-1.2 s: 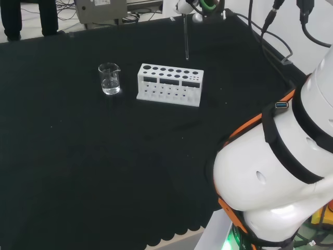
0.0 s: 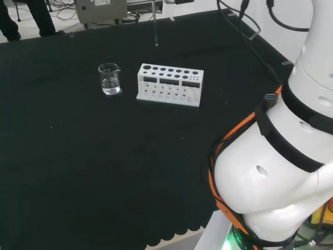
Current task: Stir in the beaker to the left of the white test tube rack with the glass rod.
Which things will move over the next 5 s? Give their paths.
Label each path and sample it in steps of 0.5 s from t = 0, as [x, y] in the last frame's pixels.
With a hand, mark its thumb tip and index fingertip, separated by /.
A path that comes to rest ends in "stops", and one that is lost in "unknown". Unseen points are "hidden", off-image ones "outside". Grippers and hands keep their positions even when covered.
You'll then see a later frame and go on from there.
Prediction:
glass rod: [155, 15] [140, 18] [125, 20] [115, 24] [109, 29] [103, 33] [103, 38] [106, 44] [109, 50] [110, 56] [105, 59]
five-fingered robot hand: outside outside outside outside outside [100, 14]/[95, 17] [102, 17]/[97, 20] [106, 22]/[101, 26] [109, 27]/[105, 31] [110, 32]/[106, 36] [104, 34]/[99, 38]

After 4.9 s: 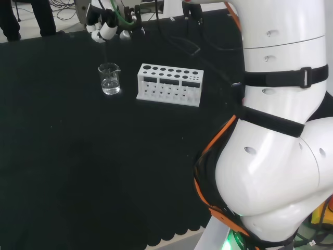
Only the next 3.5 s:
glass rod: [106, 59] [106, 57] [110, 58] [111, 59] [112, 58] [113, 57] [108, 58] [103, 59]
five-fingered robot hand: [105, 35]/[100, 39] [105, 32]/[100, 36] [109, 33]/[105, 37] [110, 34]/[106, 38] [112, 33]/[107, 37] [113, 32]/[109, 35] [108, 33]/[103, 37] [103, 34]/[98, 38]

